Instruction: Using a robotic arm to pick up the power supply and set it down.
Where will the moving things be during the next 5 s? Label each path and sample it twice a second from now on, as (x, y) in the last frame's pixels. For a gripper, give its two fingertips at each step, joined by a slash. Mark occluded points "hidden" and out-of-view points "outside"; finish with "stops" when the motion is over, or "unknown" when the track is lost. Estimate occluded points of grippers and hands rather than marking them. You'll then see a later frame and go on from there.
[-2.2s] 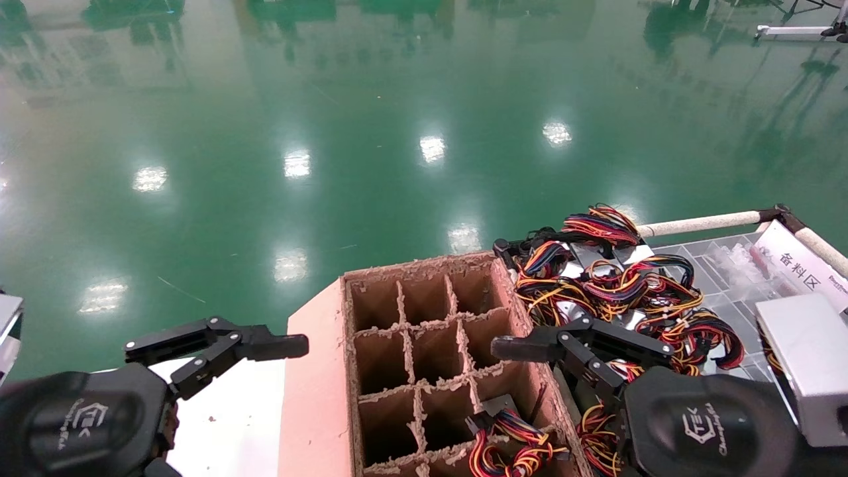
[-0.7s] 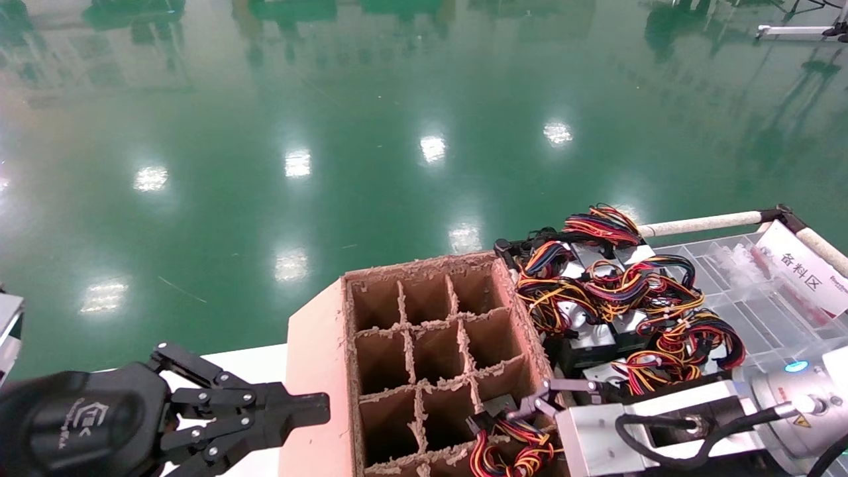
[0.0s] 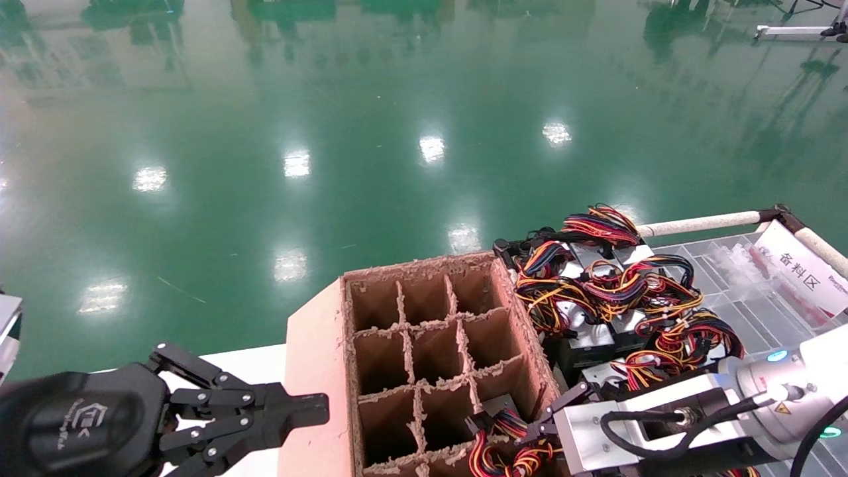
grey power supply with coloured cables: (509, 439) (509, 439) (509, 419) (539, 382) (589, 333) (639, 285) (725, 352) (793, 413) (817, 443) (807, 431) (786, 403)
left gripper: (329, 401)/(329, 415) (329, 399)/(329, 419) (324, 373)/(326, 449) (318, 358)/(314, 465) (311, 350)/(297, 471) (305, 342)/(280, 476) stops
right gripper: (513, 439)/(526, 476) (518, 457)/(522, 468) (517, 400)/(518, 413) (565, 311)/(569, 329) (646, 199)/(655, 227) (726, 87)/(742, 125) outside outside outside outside (811, 314)/(815, 330)

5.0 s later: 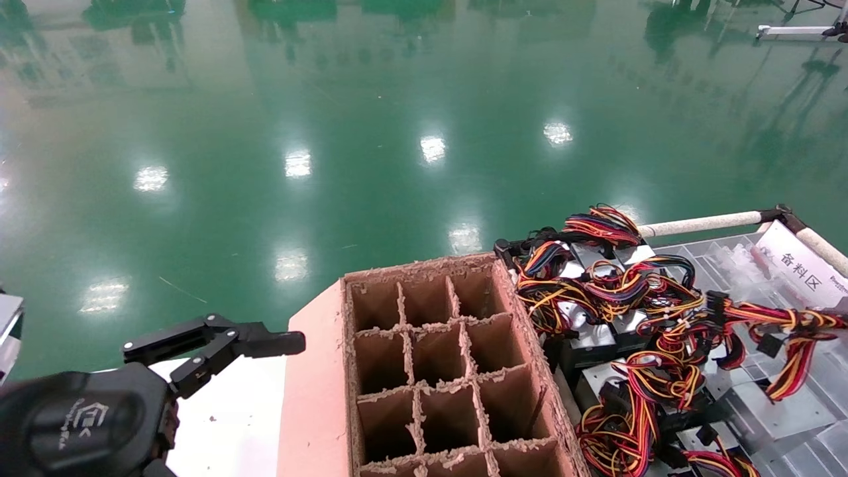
grey power supply with coloured cables: (784, 401) (784, 402) (789, 406) (786, 410) (793, 412) (795, 420) (797, 429) (799, 437) (795, 431) (790, 425) (790, 439)
right gripper: (811, 314)/(815, 330) (808, 316)/(812, 332) (833, 322)/(837, 338) outside outside outside outside outside outside outside outside

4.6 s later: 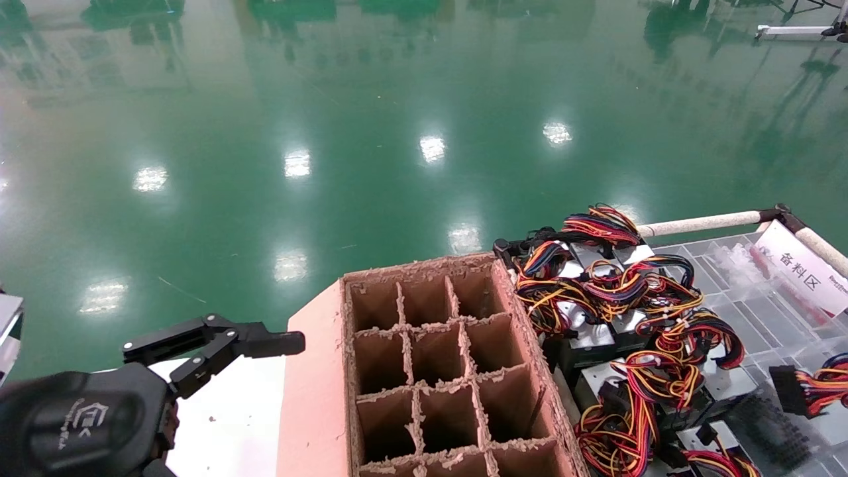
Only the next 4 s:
grey power supply with coloured cables: (790, 424) (790, 442) (790, 458) (789, 463) (793, 467) (790, 462) (785, 455) stops

